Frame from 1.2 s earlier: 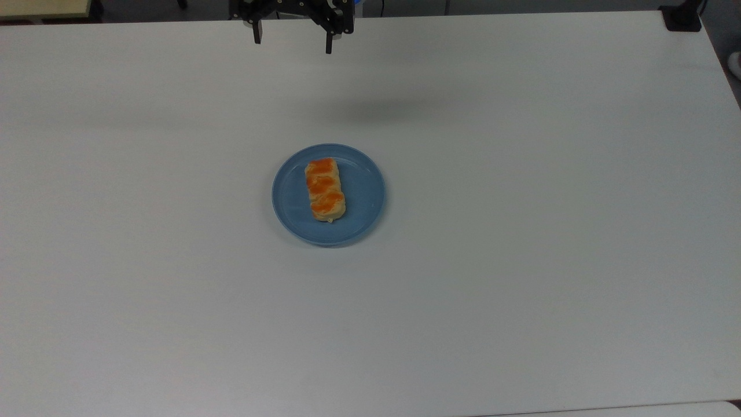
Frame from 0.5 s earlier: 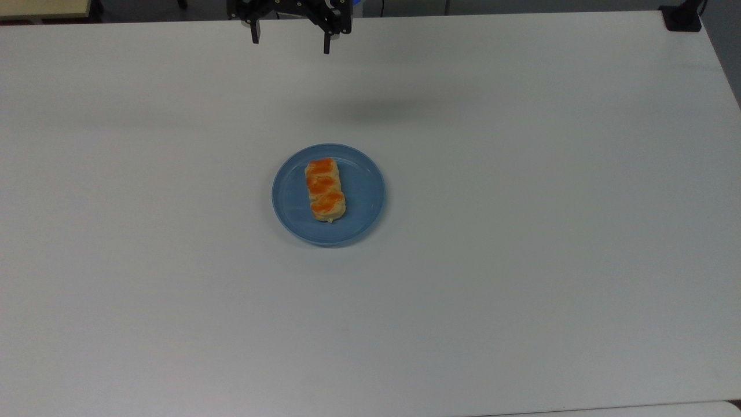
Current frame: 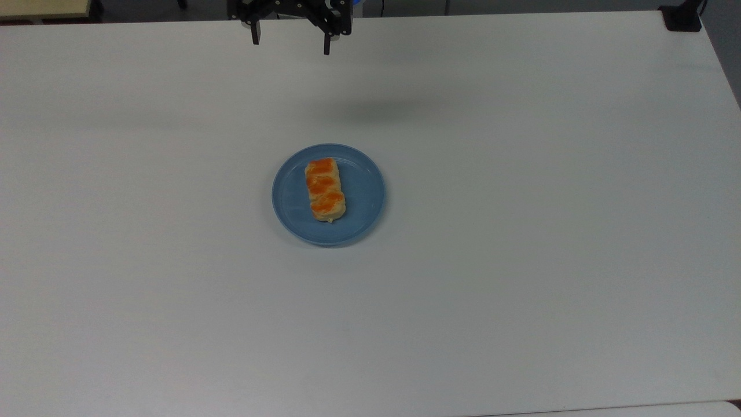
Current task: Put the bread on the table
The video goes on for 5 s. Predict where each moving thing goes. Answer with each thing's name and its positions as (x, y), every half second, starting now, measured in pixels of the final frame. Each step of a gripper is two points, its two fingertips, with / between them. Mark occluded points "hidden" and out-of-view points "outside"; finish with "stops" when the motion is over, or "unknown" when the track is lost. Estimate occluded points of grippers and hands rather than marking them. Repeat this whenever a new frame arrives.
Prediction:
golden bread loaf: (325, 190) (325, 190) (325, 190) (325, 190) (325, 190) (325, 190) (312, 181) (235, 175) (195, 186) (198, 197) (198, 197)
gripper: (260, 40)/(323, 49) (255, 70)/(316, 78) (264, 138)/(319, 144) (288, 170)/(340, 174) (300, 183)/(350, 186) (312, 196)/(340, 197) (303, 186)/(326, 187) (224, 178)/(248, 179) (178, 195)/(210, 195) (173, 197)/(226, 198) (230, 155)/(288, 163)

